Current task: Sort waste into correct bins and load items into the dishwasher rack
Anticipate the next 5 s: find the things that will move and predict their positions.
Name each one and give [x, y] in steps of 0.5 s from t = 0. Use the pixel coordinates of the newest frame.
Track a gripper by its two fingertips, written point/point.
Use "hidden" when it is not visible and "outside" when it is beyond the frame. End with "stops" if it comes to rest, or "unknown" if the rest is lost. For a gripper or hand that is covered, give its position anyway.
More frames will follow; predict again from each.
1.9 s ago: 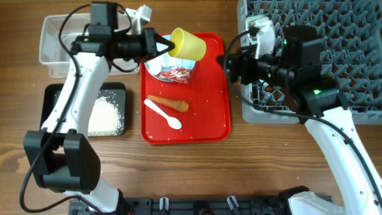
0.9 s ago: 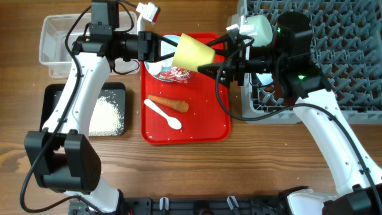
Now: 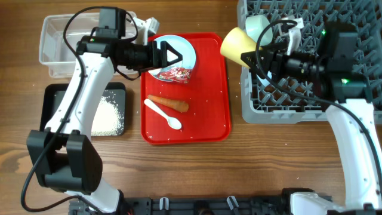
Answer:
yellow cup: [239, 47] [264, 62] [284, 87] [290, 95] [285, 96] [285, 101] stops
robot's left gripper: [166, 61]/[181, 58] [166, 66]/[186, 65] [156, 71]/[180, 70] [154, 73]/[179, 72] [154, 73]/[179, 72] [154, 73]/[179, 72] [153, 73]/[180, 72] [153, 73]/[180, 72] [153, 73]/[180, 72] [150, 79]/[177, 78] [134, 64]/[165, 66]
robot's right gripper: [243, 56]/[254, 51] [265, 74]/[283, 75] [279, 91]/[299, 96] [287, 96]/[305, 104] [281, 90]/[297, 98] [278, 76]/[305, 89] [267, 71]/[291, 67] [257, 80]/[272, 64] [248, 91]/[258, 68] [242, 85]/[258, 66] [230, 65]/[256, 57]

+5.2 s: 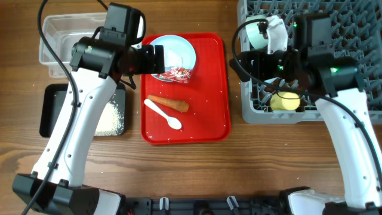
crumpled white napkin: [165, 62] [167, 62] [168, 62] [169, 62] hidden [110, 48] [107, 46] stops
red wrapper: [175, 75] [179, 74] [183, 74] [186, 74] [186, 73] [186, 73] [186, 73] [186, 71] [187, 66] stops
light blue plate: [170, 58] [173, 59] [176, 60] [177, 60] stops
robot's left gripper: [128, 60]/[160, 60] [141, 48]/[171, 50] [160, 61]/[183, 71] [169, 66]/[169, 66] [103, 28]/[120, 29] [120, 36]/[149, 43] [167, 64]/[188, 76] [171, 66]/[190, 78] [181, 70]/[181, 70] [171, 59]/[192, 68] [178, 63]/[193, 70]
robot's right gripper: [231, 62]/[257, 56] [225, 65]/[253, 60] [229, 71]/[258, 66] [230, 71]/[258, 66] [230, 71]/[258, 66] [230, 72]/[259, 68] [231, 73]/[259, 69] stops

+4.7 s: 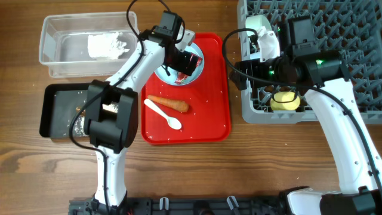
red wrapper: [189, 67] [189, 67] [188, 67] [188, 68] [175, 65] [141, 56] [107, 47] [107, 45] stops
robot's left gripper: [173, 59]/[195, 69] [180, 67]/[189, 71] [174, 67]/[174, 67] [175, 56]/[197, 68] [188, 67]/[188, 67] [153, 29]/[153, 29] [90, 40]/[118, 40] [125, 72]/[154, 70] [167, 100]/[182, 96] [163, 110]/[176, 106] [167, 104]/[178, 101]

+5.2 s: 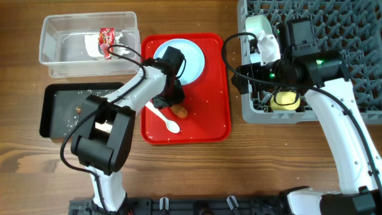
carrot: [171, 105] [141, 90] [80, 103] [88, 128] stops
white plastic spoon: [163, 117] [161, 119] [161, 119] [161, 119] [161, 119] [159, 121] [158, 122] [188, 100] [245, 70] [306, 69] [287, 69]
robot's left gripper: [167, 105]/[177, 102] [157, 89]/[161, 88] [74, 100]/[77, 97] [78, 122]/[89, 106] [120, 103]/[139, 90] [84, 119]/[99, 99] [77, 121]/[91, 101] [75, 122]/[90, 101] [73, 125]/[92, 99] stops
robot's right gripper: [233, 81]/[262, 74] [233, 81]/[262, 75] [233, 81]/[262, 75] [233, 81]/[262, 75] [233, 81]/[261, 75] [169, 104]/[191, 92] [154, 119]/[166, 114] [158, 122]/[159, 121] [256, 47]/[257, 47] [299, 56]/[301, 56] [275, 45]/[302, 47]

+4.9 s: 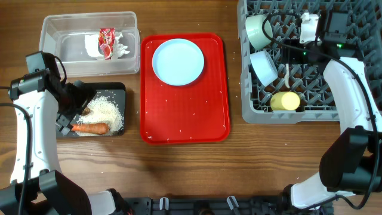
light blue plate: [178, 62] [178, 63] [174, 68] [193, 29] [306, 17] [295, 41] stops
robot's left gripper: [73, 125]/[92, 99] [73, 125]/[92, 99] [73, 125]/[92, 99] [73, 125]/[92, 99] [73, 125]/[92, 99] [73, 125]/[92, 99] [73, 125]/[92, 99] [72, 125]/[91, 99] [73, 125]/[91, 99] [72, 124]/[91, 99] [61, 124]/[81, 96]
robot's right gripper: [281, 50]/[304, 49] [190, 46]/[211, 44] [196, 70]/[199, 70] [228, 23]/[228, 23] [344, 9]/[345, 8] [309, 21]/[344, 21] [255, 24]/[287, 26] [275, 72]/[309, 72] [268, 109]/[296, 110] stops

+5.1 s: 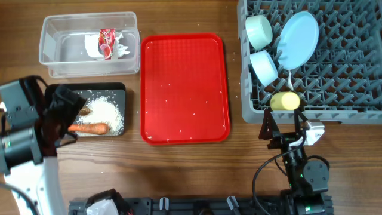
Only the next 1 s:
robot's left gripper: [55, 128]/[76, 98] [66, 96]/[93, 82] [84, 115]/[112, 108]

